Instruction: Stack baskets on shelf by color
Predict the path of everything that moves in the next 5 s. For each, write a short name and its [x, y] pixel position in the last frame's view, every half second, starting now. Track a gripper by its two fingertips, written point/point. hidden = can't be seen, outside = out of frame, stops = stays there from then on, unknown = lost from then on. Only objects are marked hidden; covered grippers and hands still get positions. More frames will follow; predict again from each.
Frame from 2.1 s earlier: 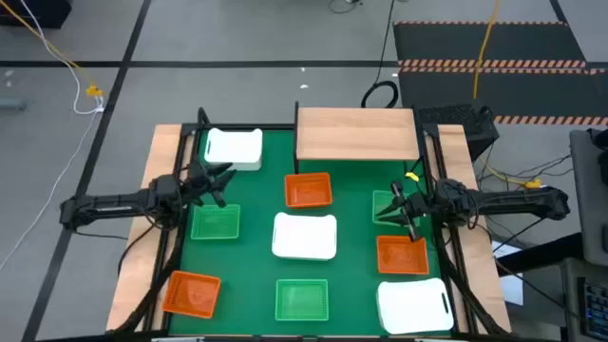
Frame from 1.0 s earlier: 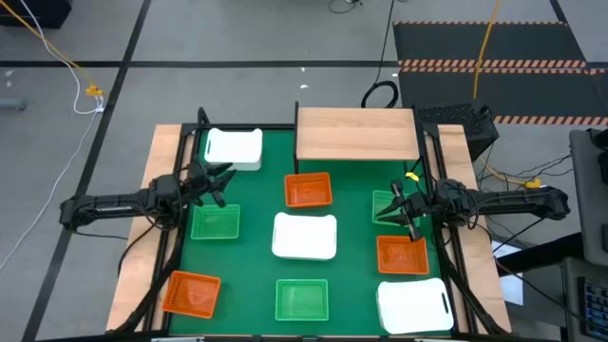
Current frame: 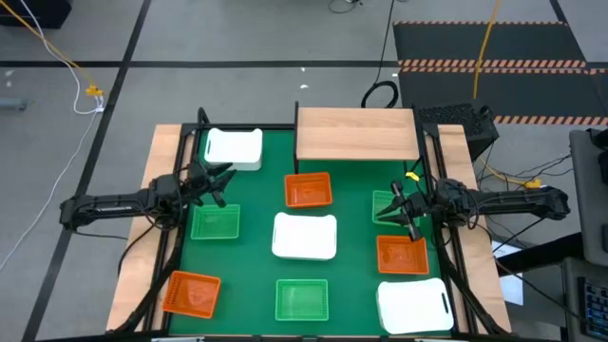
green basket: [396, 208] [396, 208] [396, 208] [396, 208] [396, 208] [396, 208] [394, 203] [380, 170] [376, 141] [395, 130] [398, 126]
robot's right gripper: [376, 221]/[375, 218] [380, 216]/[379, 213] [375, 176]/[376, 172] [364, 167]/[368, 161] [374, 167]/[379, 160] [386, 193]/[389, 186] [385, 200]/[386, 196] [372, 188]/[372, 188] [392, 117]/[392, 117] [407, 118]/[408, 118] [407, 109]/[413, 109]

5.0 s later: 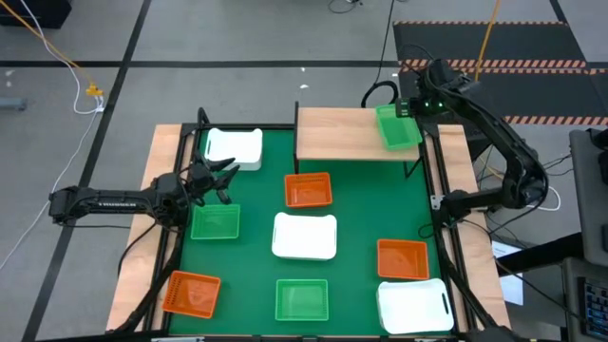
green basket: [302, 299] [302, 299] [302, 299] [302, 299] [302, 299] [302, 299] [304, 300] [306, 301] [317, 251] [363, 144] [401, 108]
robot's right gripper: [407, 109]/[413, 109] [412, 93]/[420, 91] [362, 127]/[368, 120] [327, 210]/[329, 200] [310, 267]/[309, 257] [311, 285]/[311, 275] [317, 287]/[317, 282] [323, 289]/[323, 288] [320, 260]/[320, 259] [397, 126]/[397, 126] [415, 123]/[416, 123]

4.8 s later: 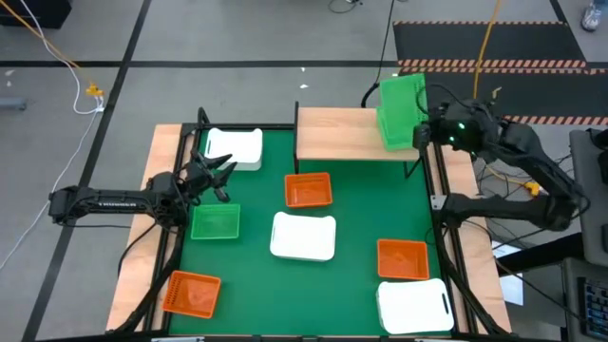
green basket: [404, 103] [397, 115] [400, 124] [396, 128] stops
upside-down white basket: [303, 237] [303, 237] [303, 237] [303, 237] [303, 237] [303, 237] [303, 237] [302, 237] [297, 247] [295, 260] [302, 266]
robot's left gripper: [232, 155]/[236, 162] [233, 157]/[238, 164] [235, 158]/[239, 165] [235, 159]/[239, 166] [237, 162]/[242, 169] [241, 179]/[244, 185] [237, 193]/[239, 200] [219, 165]/[225, 171] stops
robot's right gripper: [419, 121]/[420, 120] [417, 125]/[417, 125] [421, 135]/[421, 135] [414, 132]/[420, 132] [401, 120]/[408, 116] [299, 192]/[300, 182] [259, 216]/[257, 206] [238, 237]/[234, 227] [235, 244]/[228, 232] [245, 245]/[237, 234] [240, 236]/[233, 224]

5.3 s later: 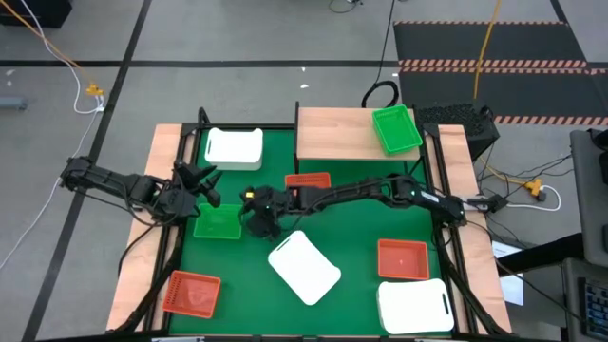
green basket: [219, 221] [223, 217] [232, 211] [274, 187] [359, 126] [398, 121] [398, 117] [398, 123] [398, 130] stops
robot's right gripper: [243, 226]/[236, 214] [243, 228]/[235, 219] [245, 225]/[245, 224] [278, 214]/[277, 213] [361, 145]/[361, 145] [394, 145]/[394, 145] [400, 140]/[400, 140] [402, 145]/[402, 145] [399, 148]/[399, 145] [399, 145]/[402, 134] [368, 216]/[366, 208]

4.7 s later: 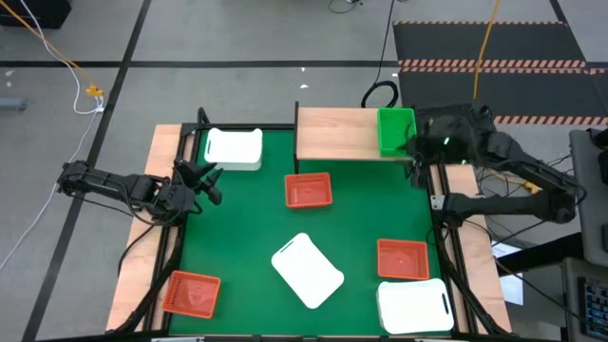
orange basket: [403, 259] [403, 259] [403, 261] [384, 251] [379, 248] [366, 238] [349, 225] [332, 212] [339, 179] [352, 140] [357, 126]
robot's right gripper: [391, 164]/[392, 155] [372, 241]/[369, 233] [381, 256]/[376, 250] [360, 220]/[359, 214] [392, 251]/[389, 245] [404, 259]/[401, 253] [391, 258]/[390, 257] [359, 242]/[358, 242] [339, 141]/[339, 141] [357, 138]/[357, 138] [360, 149]/[361, 145]

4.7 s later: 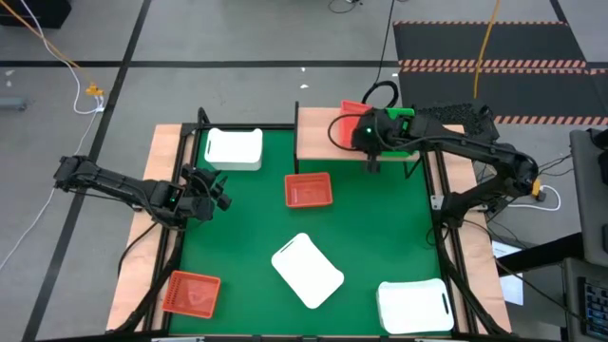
orange basket: [308, 190] [308, 190] [308, 190] [308, 190] [309, 188] [320, 158] [354, 86] [362, 109] [361, 121] stops
robot's right gripper: [359, 143]/[359, 142] [359, 151]/[360, 144] [336, 197]/[332, 189] [332, 196]/[326, 192] [328, 199]/[326, 198] [322, 175]/[322, 175] [339, 111]/[339, 111] [349, 137]/[349, 137] [354, 143]/[354, 143] [353, 141]/[354, 134] [352, 143]/[352, 142]

